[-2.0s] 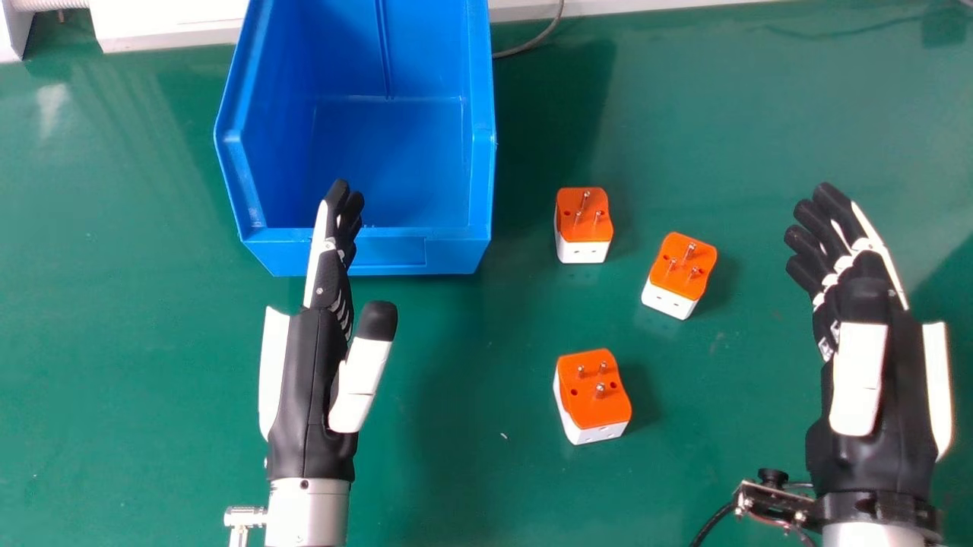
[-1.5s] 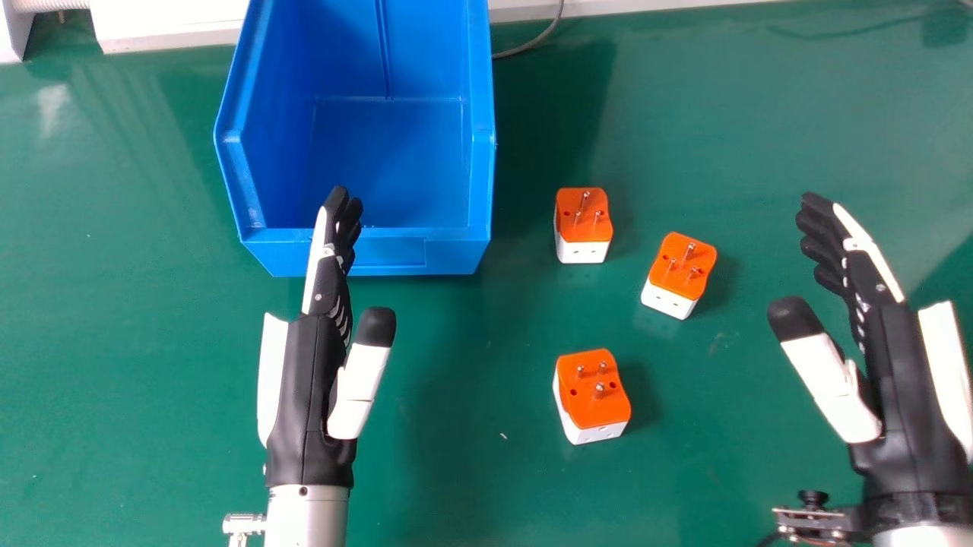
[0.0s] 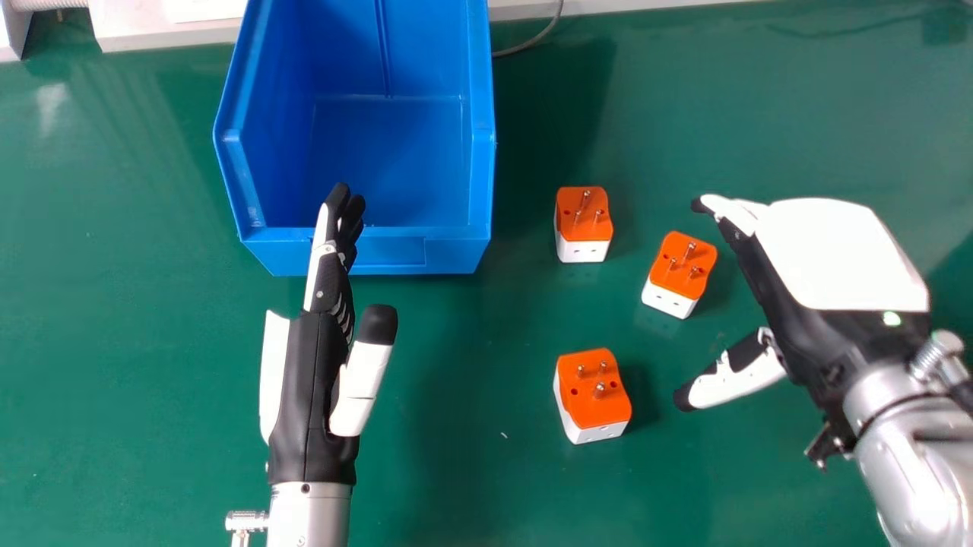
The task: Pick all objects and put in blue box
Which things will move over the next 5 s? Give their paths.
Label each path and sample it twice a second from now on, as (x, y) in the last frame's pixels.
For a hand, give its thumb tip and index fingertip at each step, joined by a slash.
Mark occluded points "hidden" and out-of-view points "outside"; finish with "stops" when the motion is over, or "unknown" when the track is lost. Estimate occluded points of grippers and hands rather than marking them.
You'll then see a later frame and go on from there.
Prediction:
left robot hand: (380, 311)/(339, 190) (382, 308)/(339, 187) (382, 305)/(341, 181) (382, 300)/(341, 177) (383, 296)/(342, 173) stops
right robot hand: (683, 398)/(698, 205) (687, 356)/(686, 162) (686, 346)/(671, 163) (690, 338)/(664, 172) (694, 330)/(657, 182) (695, 343)/(655, 210) (695, 362)/(655, 243) (696, 359)/(654, 235) (698, 359)/(653, 234) (697, 357)/(652, 237) (693, 349)/(651, 231)

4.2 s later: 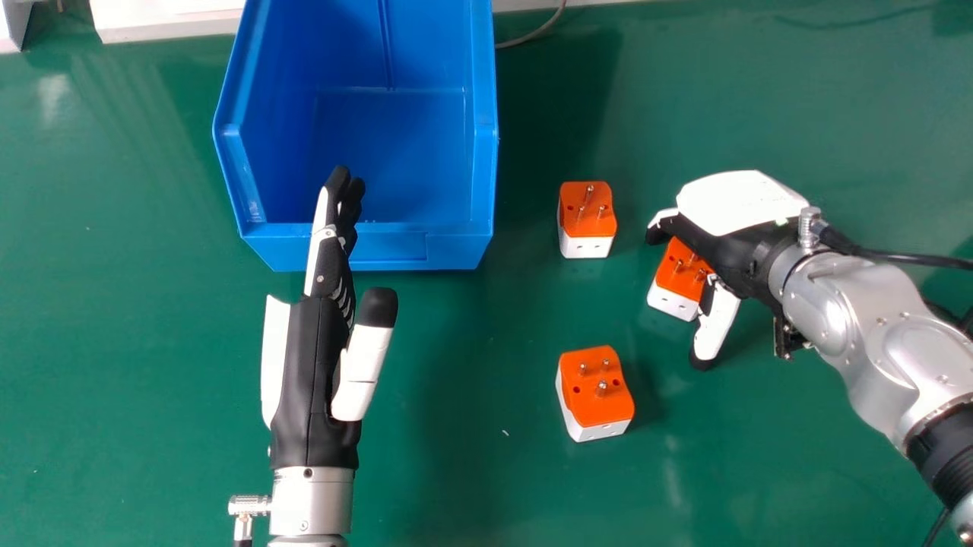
orange and white plug adapter: (684, 278) (683, 278) (686, 278) (684, 280) (683, 280) (678, 265) (688, 209) (648, 144) (595, 78) (543, 13) (464, 0)
left robot hand: (382, 295)/(339, 172) (380, 292)/(339, 169) (380, 292)/(338, 169) (383, 293)/(341, 169) (382, 293)/(341, 169) (384, 293)/(342, 169) (385, 293)/(342, 169) (385, 291)/(339, 168) (385, 288)/(336, 167) (385, 285)/(332, 166) (362, 287)/(304, 168)
right robot hand: (701, 362)/(654, 237) (695, 354)/(651, 237) (692, 345)/(651, 226) (689, 340)/(655, 248) (686, 339)/(657, 253) (677, 325)/(652, 237) (682, 274)/(664, 177) (644, 209)/(626, 119) (593, 144)/(574, 65) (542, 78)/(523, 11) (466, 52)/(436, 0)

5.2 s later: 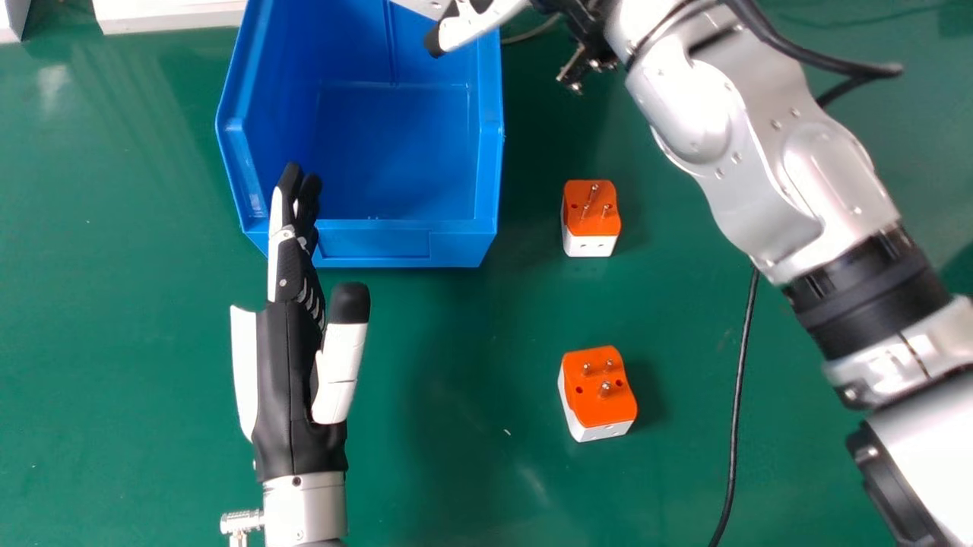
orange and white plug adapter: (430, 0) (395, 57) (381, 103) (400, 125) (421, 114) (420, 116) (419, 118) (433, 122) (404, 160) (396, 182) (412, 179)
left robot hand: (351, 289)/(290, 169) (346, 293)/(283, 170) (343, 294)/(279, 170) (348, 294)/(282, 170) (362, 298)/(293, 170) (365, 300)/(295, 171) (368, 303)/(297, 173) (369, 304)/(298, 173) (370, 304)/(299, 175) (373, 305)/(303, 178) (376, 306)/(309, 180)
right robot hand: (433, 46)/(398, 0) (409, 119)/(352, 38) (404, 172)/(333, 74) (427, 187)/(356, 99) (448, 170)/(382, 87) (447, 170)/(379, 89) (446, 170)/(377, 92) (465, 168)/(393, 98) (468, 181)/(358, 50) (426, 163)/(321, 8) (417, 146)/(356, 0)

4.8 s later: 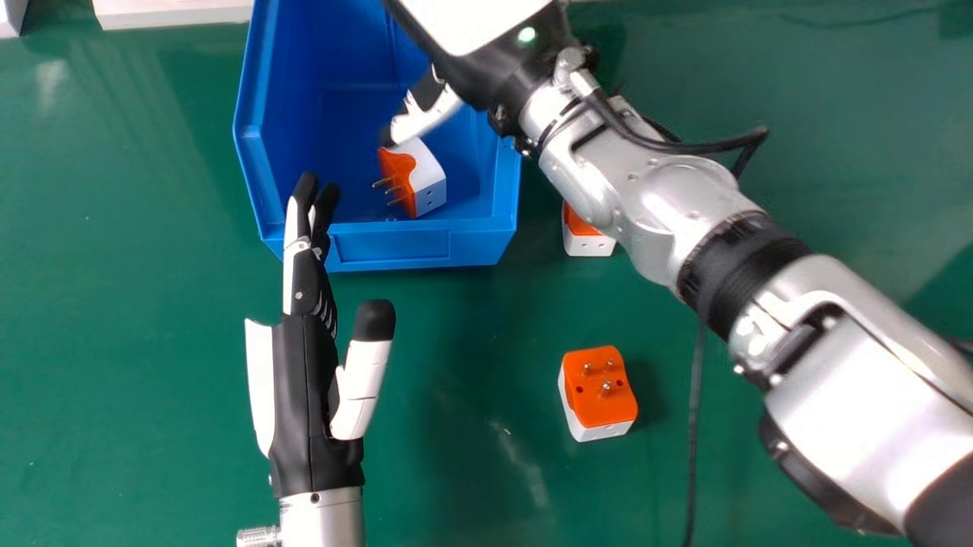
orange and white plug adapter: (587, 222) (587, 222) (587, 222) (587, 222) (587, 222) (587, 222) (587, 222) (587, 222) (592, 225) (596, 233) (593, 246)
right robot hand: (388, 137)/(312, 0) (462, 160)/(423, 0) (537, 183)/(535, 0) (611, 207)/(646, 0) (597, 261)/(605, 72) (574, 290)/(558, 125) (561, 291)/(532, 143) (568, 293)/(535, 153) (586, 307)/(550, 185) (600, 317)/(559, 210) (604, 315)/(558, 208)

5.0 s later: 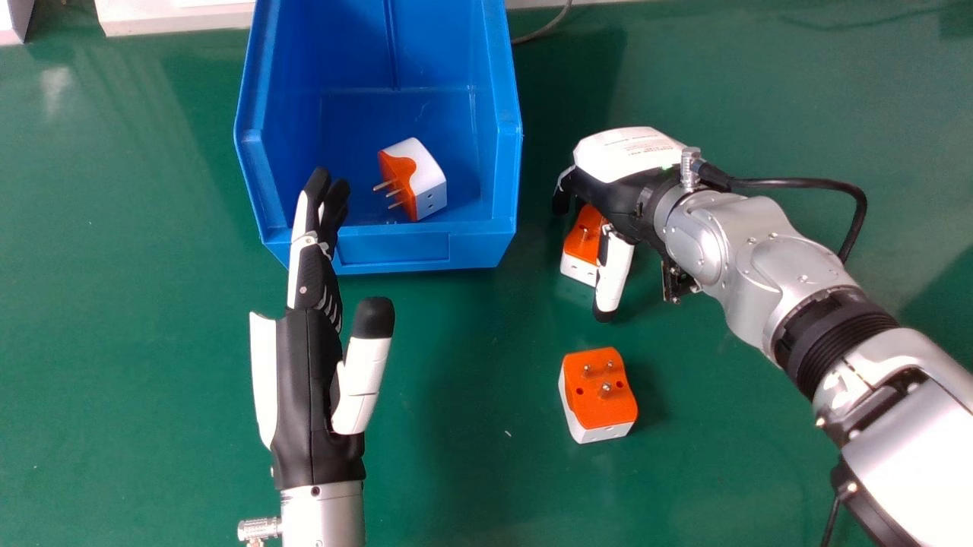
orange and white plug adapter: (593, 246) (585, 258) (576, 264) (575, 265) (578, 254) (582, 229) (585, 218) (597, 218) (611, 226) (623, 240) (623, 267)
right robot hand: (604, 315)/(558, 208) (593, 307)/(556, 222) (585, 307)/(558, 232) (584, 305)/(558, 232) (586, 291)/(564, 219) (587, 260)/(573, 190) (584, 238)/(576, 173) (587, 231)/(582, 168) (597, 241)/(586, 179) (619, 265)/(601, 205) (625, 307)/(591, 213)

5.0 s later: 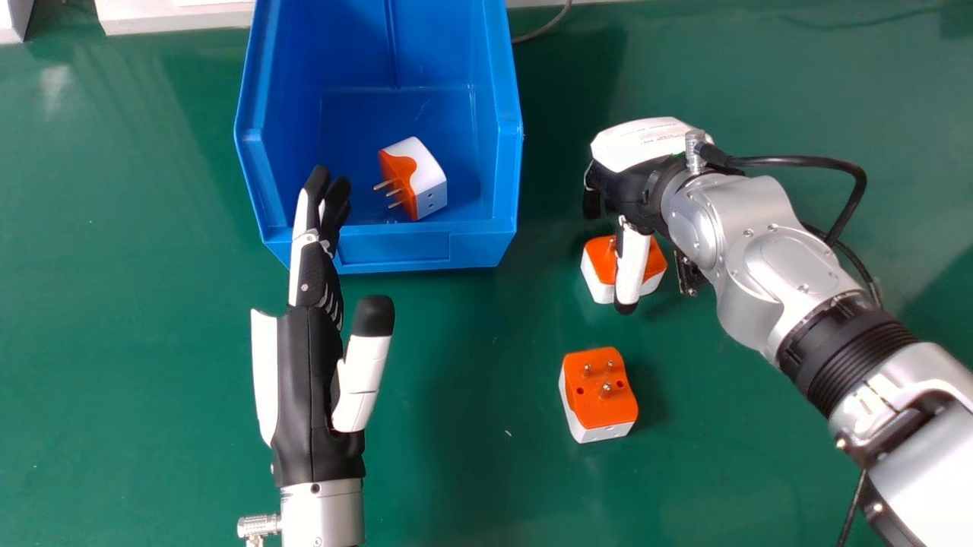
orange and white plug adapter: (623, 267) (623, 267) (623, 267) (623, 267) (621, 273) (617, 280) (617, 278) (622, 263) (626, 261) (651, 195) (658, 102)
right robot hand: (625, 307)/(591, 213) (614, 315)/(578, 173) (620, 339)/(578, 198) (632, 345)/(580, 225) (627, 338)/(584, 237) (617, 327)/(588, 245) (614, 324)/(590, 243) (610, 299)/(604, 219) (613, 298)/(610, 217) (634, 234)/(632, 149) (635, 152)/(632, 49)

